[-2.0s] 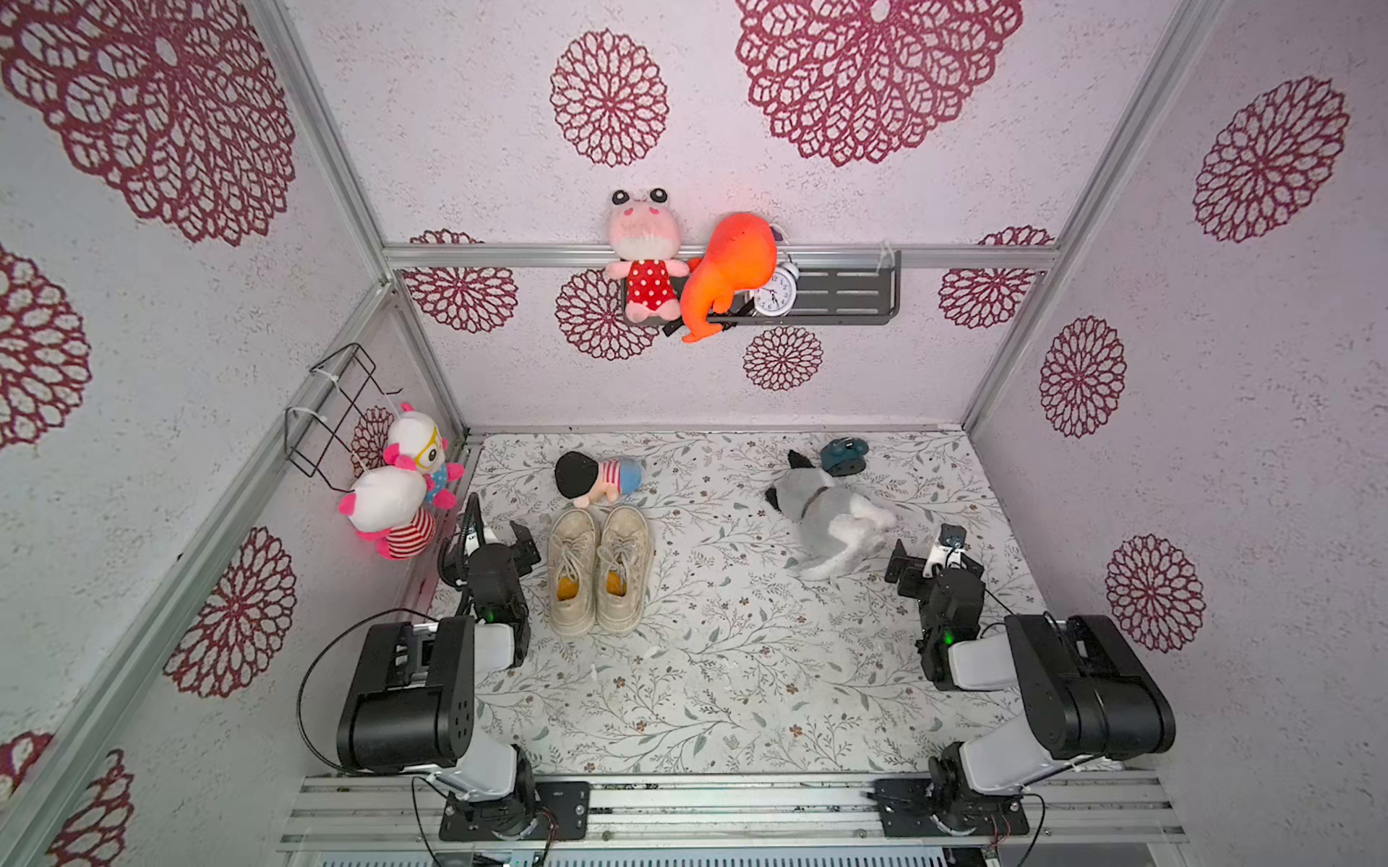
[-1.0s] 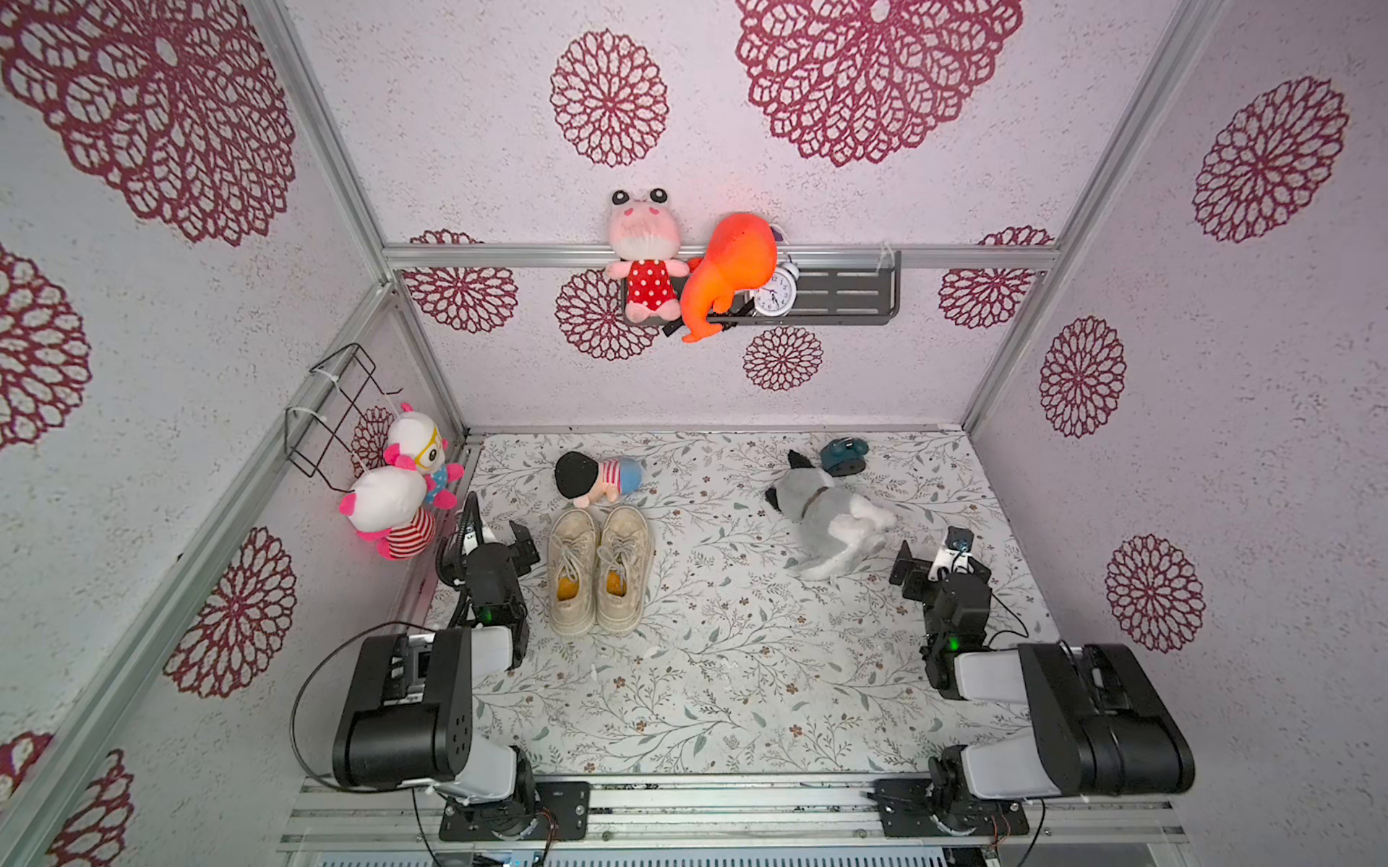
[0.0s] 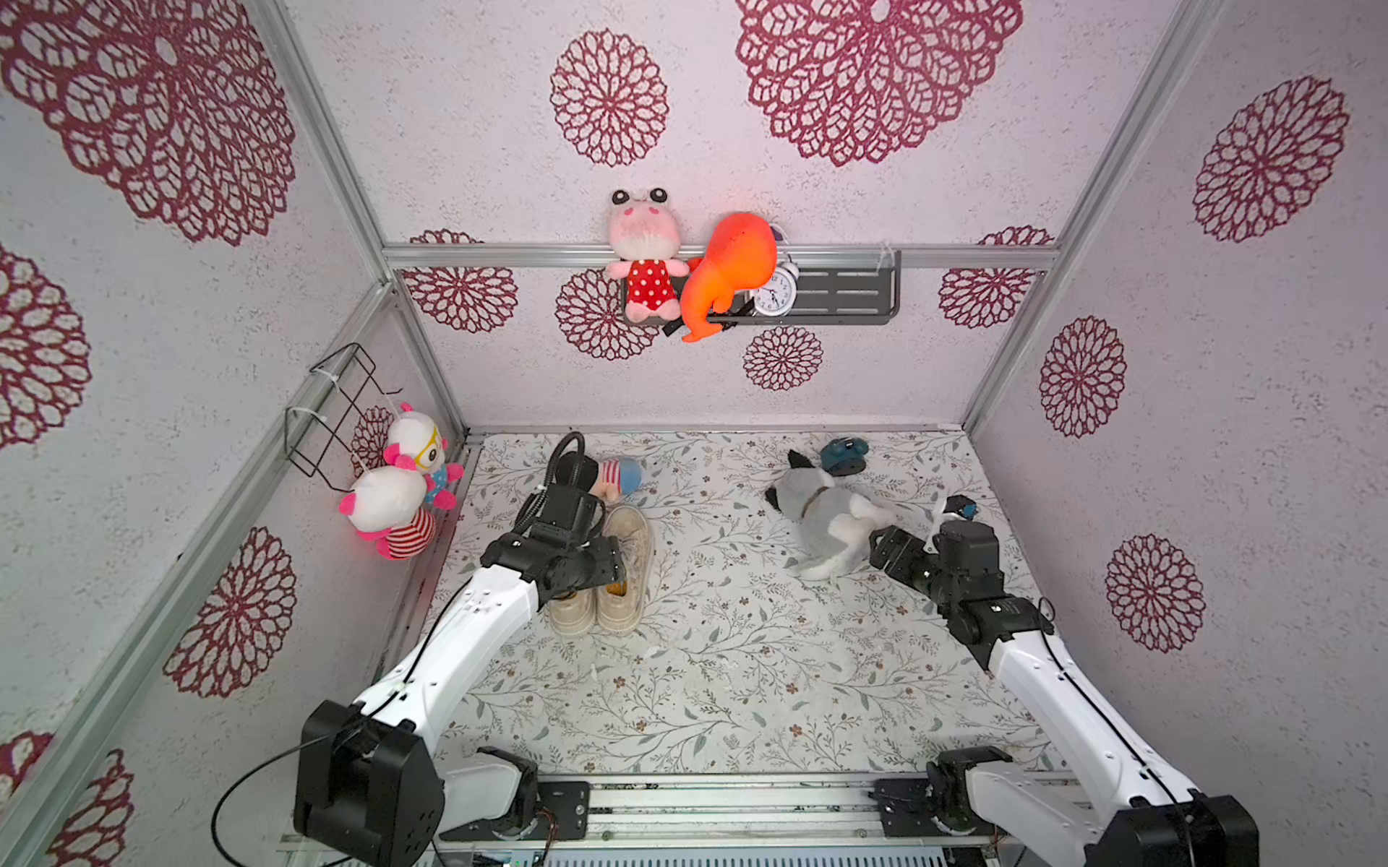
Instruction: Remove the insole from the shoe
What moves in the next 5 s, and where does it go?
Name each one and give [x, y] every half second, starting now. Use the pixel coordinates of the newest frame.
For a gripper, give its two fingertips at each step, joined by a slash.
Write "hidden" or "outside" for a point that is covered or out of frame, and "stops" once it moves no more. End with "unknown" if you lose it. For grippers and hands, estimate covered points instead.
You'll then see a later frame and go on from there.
beige sneaker with orange insole: [625, 568] [625, 568] [625, 568] [625, 568] [625, 568] [635, 565] [684, 579] [703, 586] stops
robot's left gripper: [575, 572]/[617, 563] [595, 572]/[621, 569] [597, 571]/[620, 571] [598, 577]/[624, 576] [601, 581]/[616, 581] [616, 570]/[619, 570] [683, 582]/[685, 582] [670, 595]/[708, 597] [658, 540]/[698, 544] [684, 580]/[713, 578] [700, 581]/[707, 580]
robot's right gripper: [873, 536]/[913, 557] [874, 539]/[916, 561] [881, 538]/[923, 559] [887, 534]/[930, 555] [889, 533]/[933, 554] [890, 534]/[934, 554] [849, 541]/[887, 553] [808, 565]/[845, 572] [807, 554]/[845, 560] [799, 564]/[834, 570] [798, 571]/[833, 576]

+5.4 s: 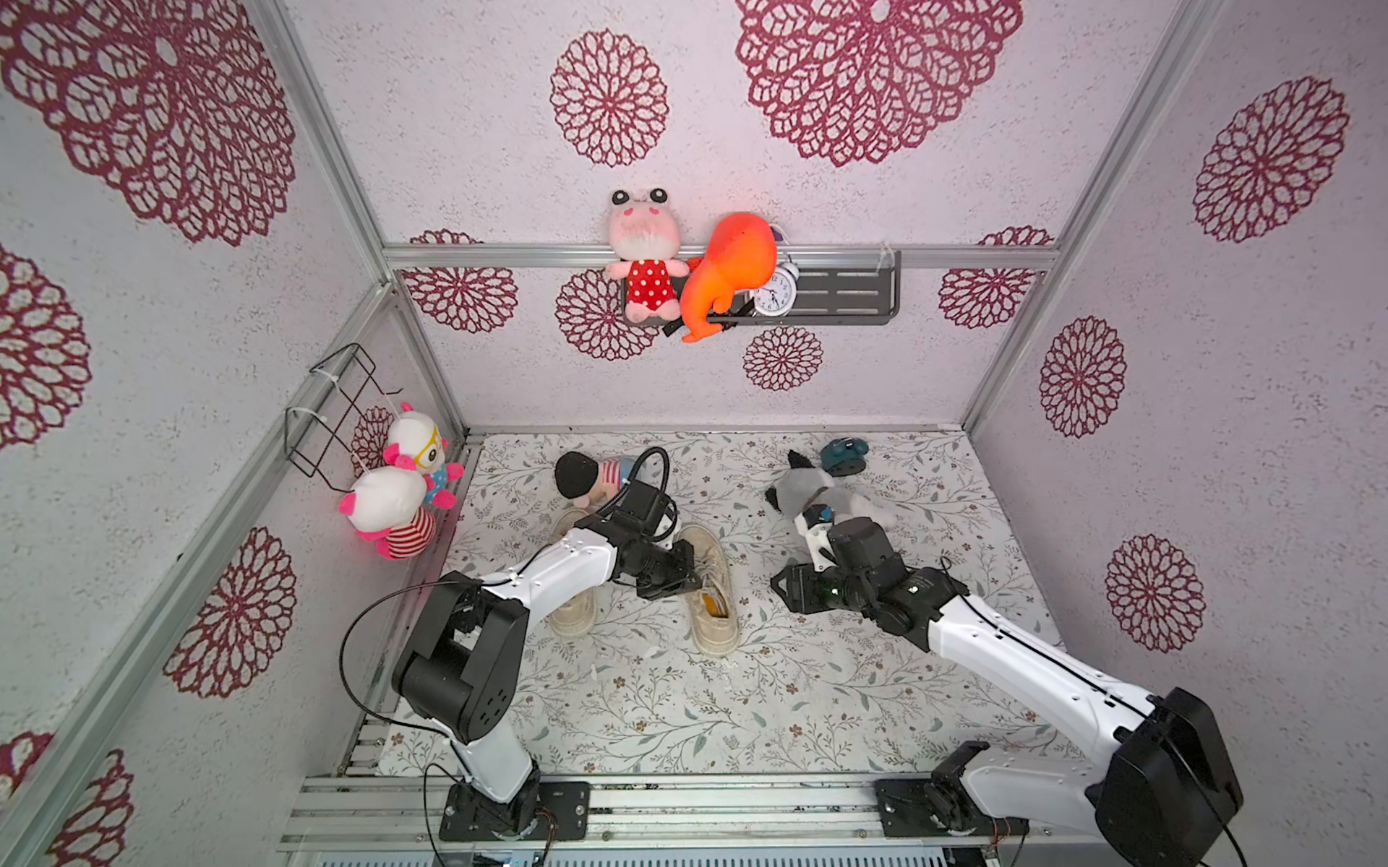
robot's left gripper: [699, 585]/[700, 584] [695, 575]/[696, 574] [699, 564]/[700, 562] [695, 562]/[696, 560] [664, 558]/[680, 542] [665, 553]/[690, 555] [686, 567]/[702, 569] [694, 575]/[700, 575] [695, 575]/[701, 575] [695, 576]/[701, 576] [672, 573]/[700, 574]
robot's right gripper: [770, 585]/[795, 581] [715, 592]/[733, 581] [723, 610]/[745, 597] [718, 597]/[725, 592] [718, 570]/[720, 569] [722, 562]/[723, 561] [723, 560]/[728, 558] [737, 538]/[757, 536] [707, 570]/[726, 573] stops

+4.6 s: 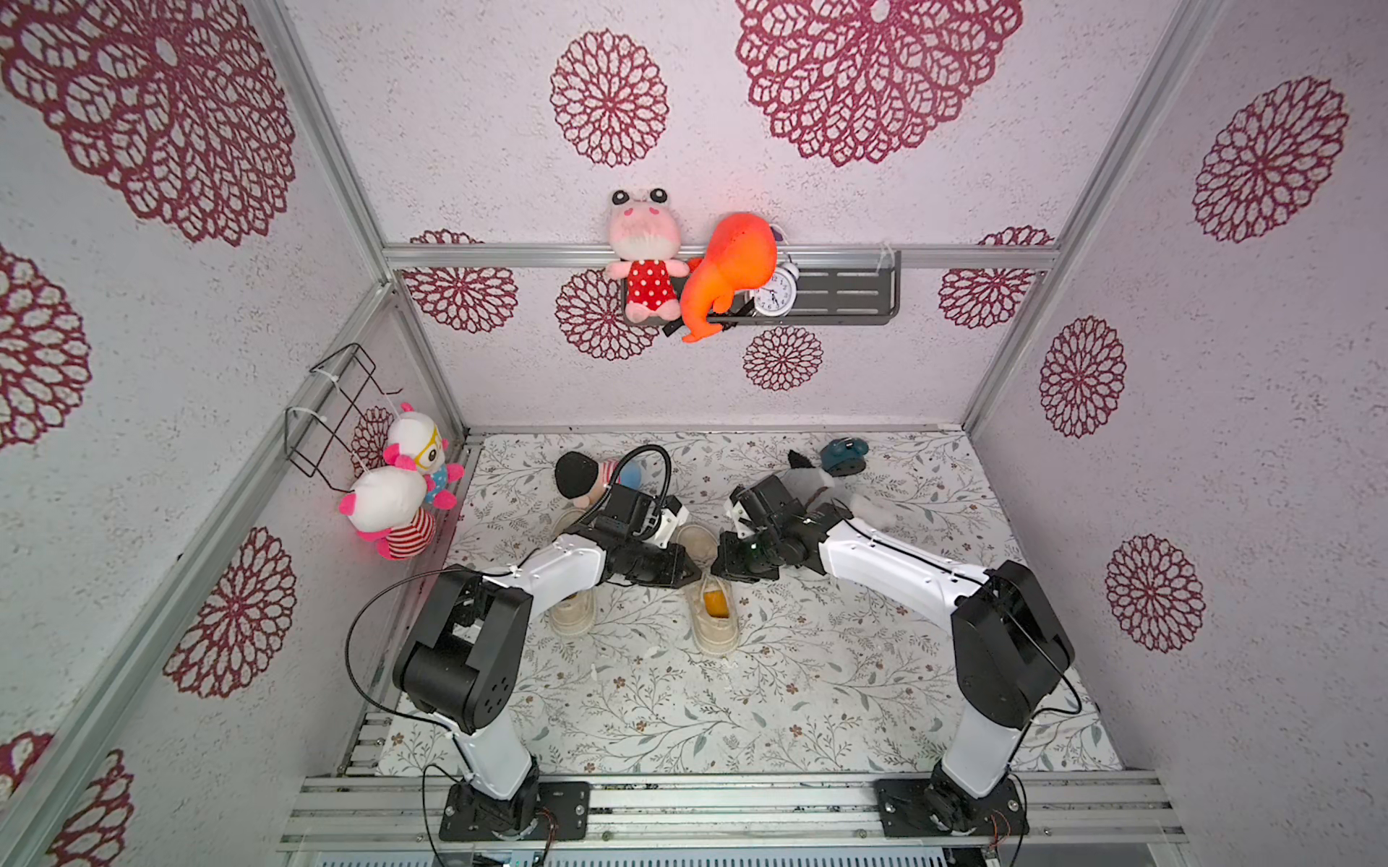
robot's left gripper: [694, 576]/[701, 576] [665, 577]/[695, 579] [657, 594]/[687, 594] [681, 582]/[703, 581] [683, 586]/[703, 585] [683, 586]/[703, 585] [682, 587]/[703, 586] [665, 555]/[695, 553] [664, 547]/[694, 542] [667, 568]/[695, 562] [674, 565]/[695, 560]
robot's right gripper: [712, 570]/[717, 571] [714, 565]/[716, 565] [714, 562]/[716, 562] [720, 563]/[741, 563] [760, 611]/[773, 597] [732, 597]/[739, 585] [728, 590]/[730, 587] [735, 578]/[736, 577] [735, 554]/[737, 552] [729, 529]/[731, 528] [727, 522]/[728, 520]

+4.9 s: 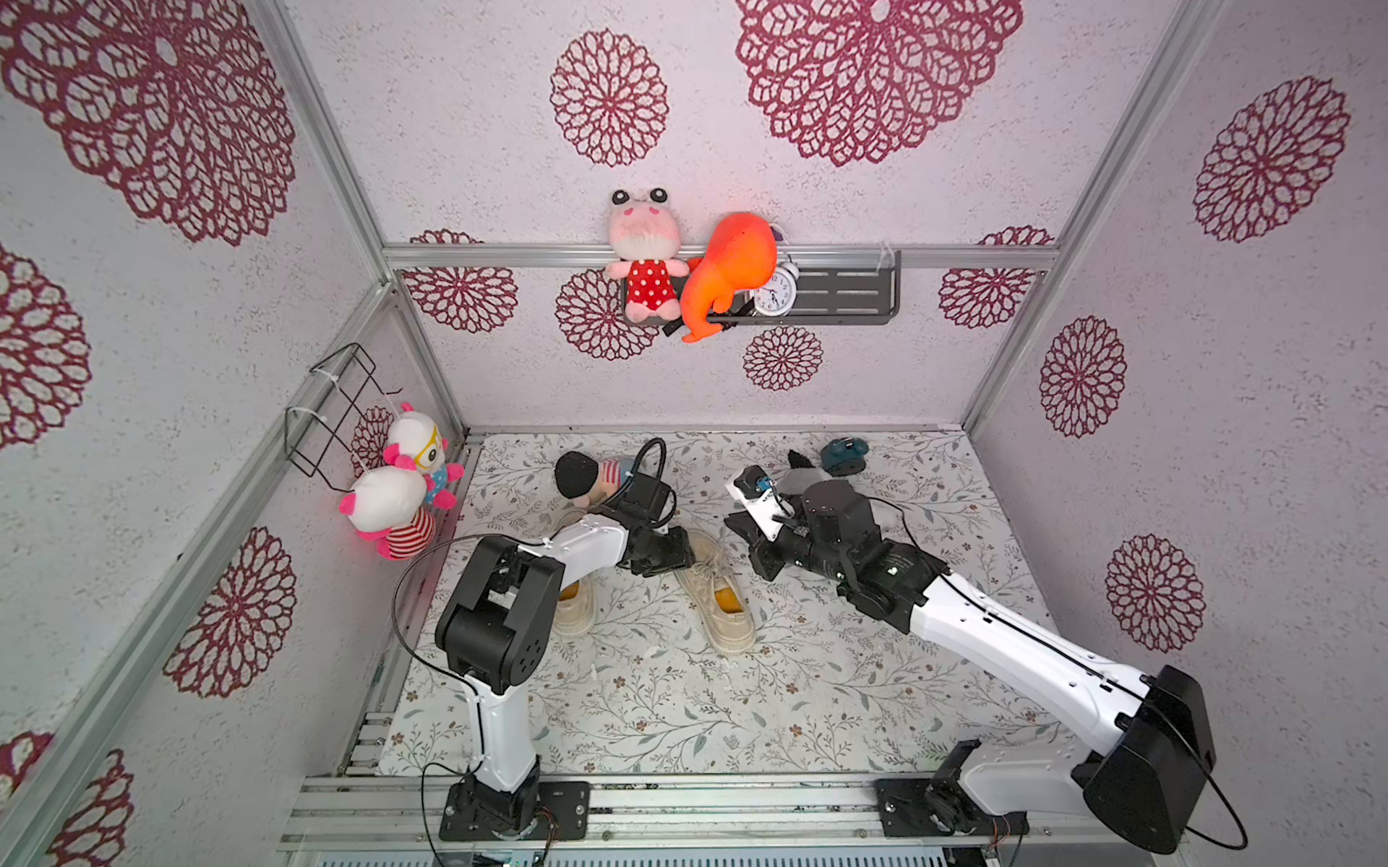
robot's right gripper: [725, 522]/[727, 520] [742, 507]/[743, 505] [736, 513]/[738, 512] [748, 524]/[764, 520] [758, 554]/[786, 542] [728, 595]/[745, 588] [732, 584]/[733, 583] [747, 566]/[748, 565] [767, 514]/[769, 514] [764, 497]/[765, 496] [750, 493]/[752, 493]

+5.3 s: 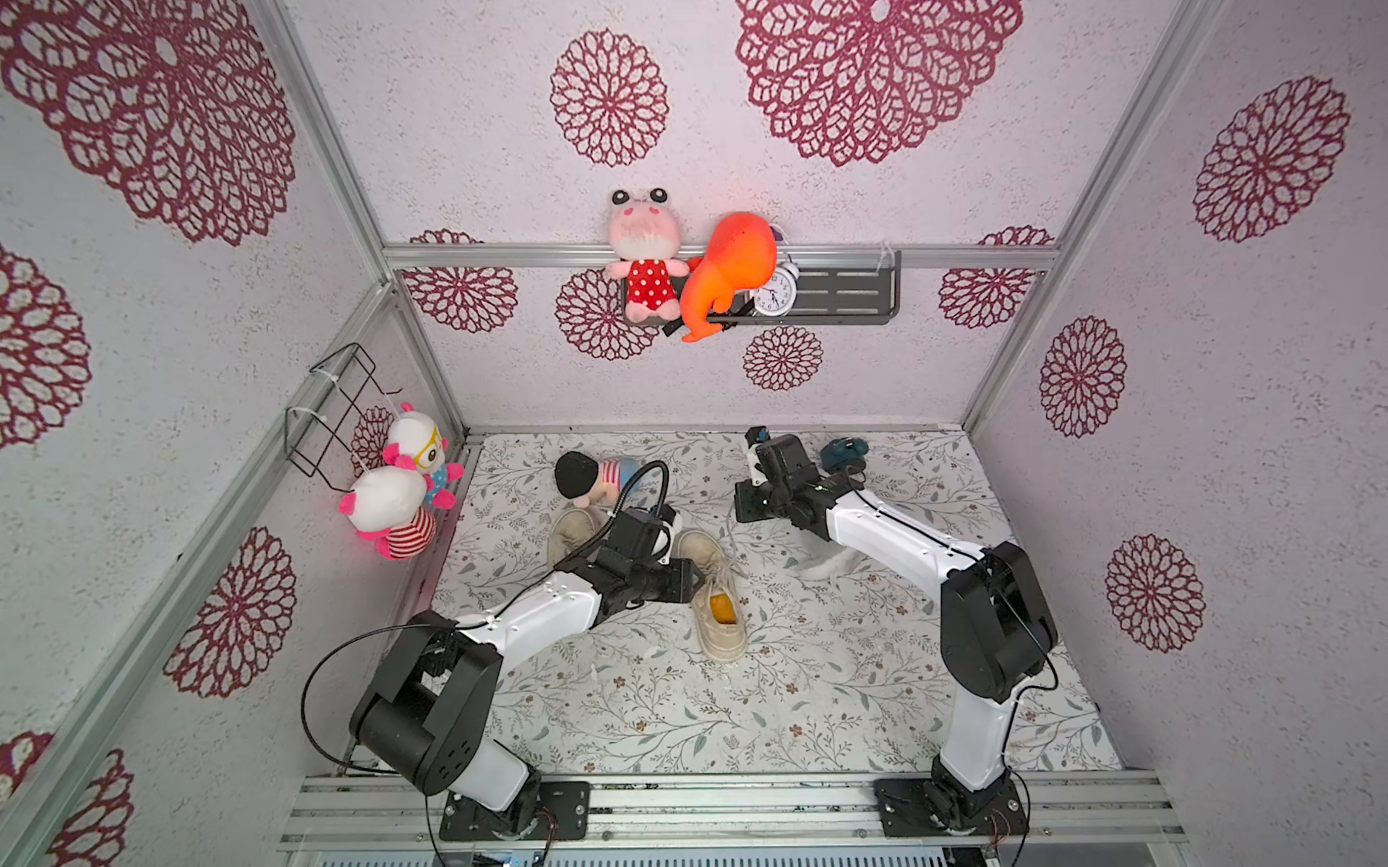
beige sneaker with orange insole: [711, 592] [711, 592] [714, 592] [717, 591] [721, 590] [722, 588] [729, 583] stops
robot's left gripper: [683, 578]/[704, 580] [695, 564]/[715, 566] [693, 589]/[716, 593] [694, 591]/[717, 594] [701, 591]/[703, 591] [705, 588]/[706, 588] [721, 574]/[722, 574] stops
robot's right gripper: [740, 496]/[742, 496] [780, 537]/[782, 536] [786, 554]/[813, 551] [730, 607]/[752, 598] [742, 594]/[747, 593] [739, 577]/[760, 576] [733, 528]/[754, 549] [725, 539]/[743, 581] [720, 542]/[735, 589] [718, 537]/[729, 583] [719, 520]/[726, 559]

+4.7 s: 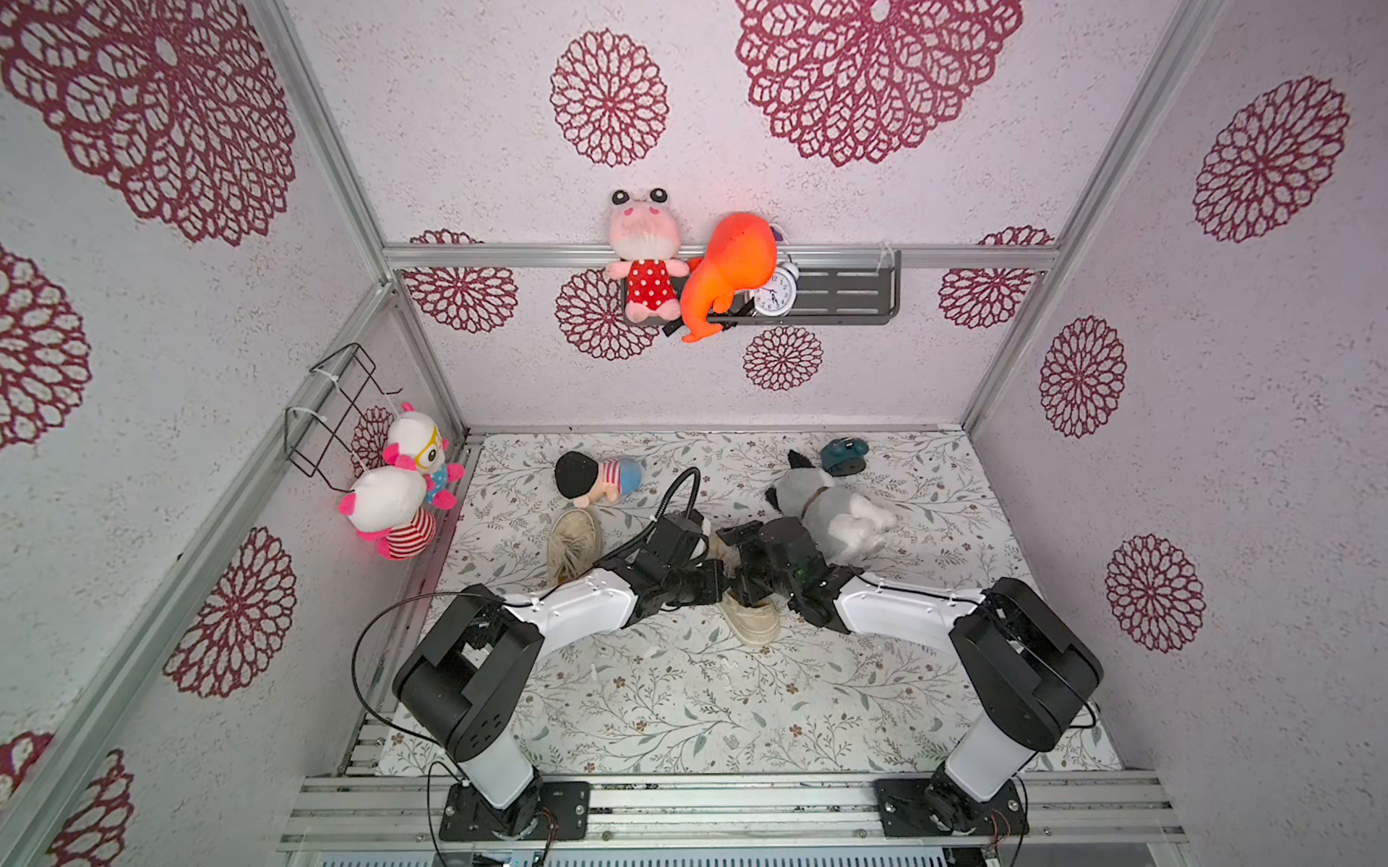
robot's left gripper: [727, 586]/[728, 585] [725, 581]/[726, 581] [725, 585]/[726, 586] [716, 591]/[734, 594] [661, 550]/[685, 541] [666, 573]/[694, 562] stops
robot's right gripper: [719, 532]/[727, 573] [716, 518]/[723, 554] [720, 529]/[728, 559] [729, 534]/[736, 562] [729, 536]/[737, 563] [726, 548]/[735, 571] [714, 538]/[722, 558] [716, 505]/[727, 533] [725, 481]/[749, 504] [738, 432]/[766, 449] [742, 541]/[763, 546]

